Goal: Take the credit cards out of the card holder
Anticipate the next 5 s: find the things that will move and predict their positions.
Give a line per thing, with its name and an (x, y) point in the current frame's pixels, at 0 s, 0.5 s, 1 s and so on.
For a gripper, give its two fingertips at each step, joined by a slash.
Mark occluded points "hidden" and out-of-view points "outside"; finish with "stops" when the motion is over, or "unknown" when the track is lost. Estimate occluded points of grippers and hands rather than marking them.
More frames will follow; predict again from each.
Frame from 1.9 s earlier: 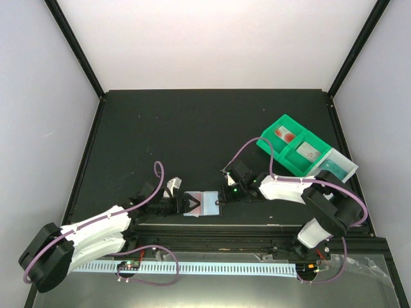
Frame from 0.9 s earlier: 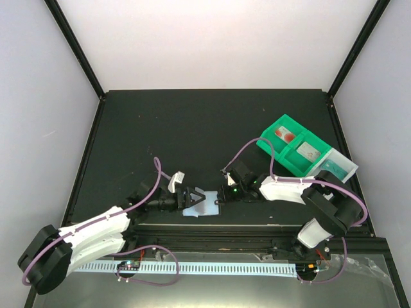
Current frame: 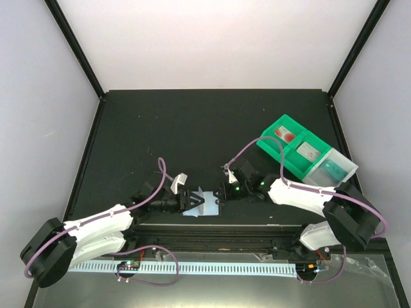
left gripper: (205, 201)/(202, 203) (200, 203)/(199, 205) (198, 204)/(197, 205) (194, 201)/(193, 203) (193, 200)/(192, 202) (195, 202)/(193, 203) (196, 203)/(195, 205) (197, 203)/(196, 205) (197, 203)/(196, 205) (199, 202)/(198, 204) (204, 201)/(201, 203)
right gripper: (213, 194)/(216, 201) (207, 198)/(211, 200) (208, 195)/(213, 200) (208, 195)/(212, 199) (205, 198)/(208, 201) (203, 201)/(205, 204) (201, 204)/(203, 206) (201, 204)/(203, 206) (201, 204)/(203, 206) (201, 204)/(203, 206) (204, 201)/(207, 204)

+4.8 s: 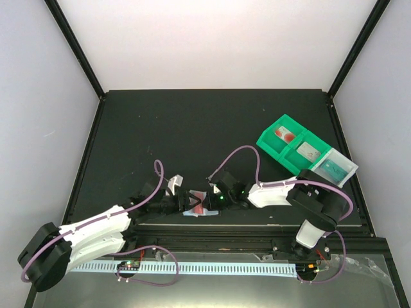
white card with red circles: (198, 202) hidden (209, 203) (209, 203) (209, 203) (209, 203) (208, 203) (208, 203) (206, 202) (198, 199) (193, 191)
left gripper: (201, 201)/(199, 203) (208, 200)/(205, 202) (211, 201)/(209, 203) (206, 202)/(204, 204) (204, 204)/(202, 205) (205, 205)/(203, 205) (206, 205)/(204, 206) (206, 206)/(205, 206) (202, 206)/(201, 207) (195, 203)/(194, 205) (191, 197)/(190, 198)
right gripper: (202, 203)/(204, 206) (209, 198)/(211, 201) (219, 193)/(220, 199) (215, 196)/(218, 200) (214, 199)/(216, 201) (213, 201)/(214, 202) (212, 201)/(214, 203) (212, 201)/(214, 203) (212, 201)/(214, 203) (213, 200)/(214, 202) (209, 195)/(211, 198)

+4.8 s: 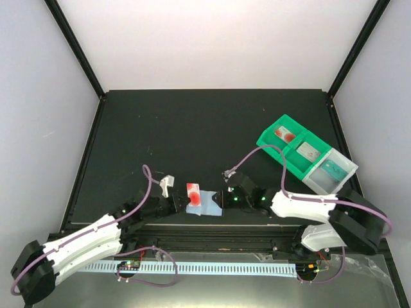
white card with red circles: (193, 194) (193, 184) (196, 180) (200, 194) (202, 206) (201, 192) (201, 180) (200, 177) (214, 168) (245, 150) (268, 141)
left gripper: (191, 200)/(190, 201) (190, 191)/(190, 192) (192, 188)/(192, 189) (196, 191)/(194, 192) (199, 198)/(197, 199) (194, 185)/(194, 187) (194, 175)/(193, 177) (192, 173)/(191, 176) (191, 177)/(190, 181) (190, 184)/(189, 189) (189, 186)/(187, 193)
right gripper: (212, 197)/(214, 200) (202, 192)/(204, 194) (200, 189)/(201, 191) (204, 200)/(206, 202) (210, 211)/(211, 213) (211, 200)/(212, 201) (206, 189)/(207, 191) (204, 186)/(205, 187) (217, 176)/(218, 177) (245, 158)/(246, 159) (266, 146)/(267, 148)

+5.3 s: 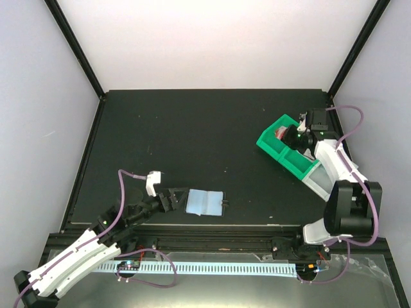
right gripper: (281, 138)/(282, 140) (282, 133)/(283, 135) (283, 132)/(284, 134) (284, 130)/(285, 134) (284, 129)/(286, 134) (284, 130)/(287, 134) (285, 129)/(288, 135) (287, 129)/(290, 136) (284, 128)/(289, 135) (279, 127)/(285, 133) (262, 146)/(267, 153)

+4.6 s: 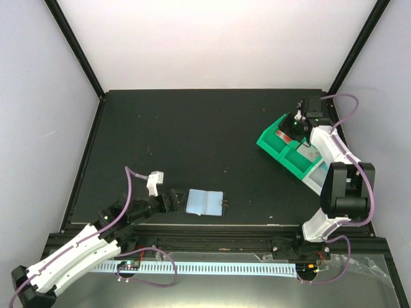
left gripper: (186, 191)/(183, 198) (189, 196)/(187, 200) (193, 200)/(191, 203) (197, 205)/(195, 206) (199, 205)/(197, 206) (200, 204)/(198, 205) (195, 204)/(193, 205) (191, 205)/(190, 206) (193, 205)/(191, 206) (194, 205)/(193, 207) (197, 205)/(195, 207)
right gripper: (279, 126)/(284, 133) (259, 149)/(264, 156) (240, 172)/(244, 179) (220, 195)/(223, 202) (218, 197)/(221, 203) (217, 200)/(219, 203) stops

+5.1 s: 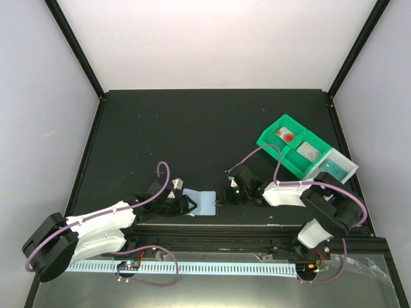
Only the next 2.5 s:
left gripper: (197, 205)/(195, 207) (197, 203)/(195, 205) (197, 201)/(195, 203) (189, 183)/(186, 191) (161, 165)/(159, 176) (153, 163)/(152, 174)
right gripper: (216, 201)/(218, 203) (222, 198)/(223, 202) (227, 194)/(229, 201) (226, 173)/(229, 181) (242, 156)/(247, 169) (248, 155)/(253, 169)

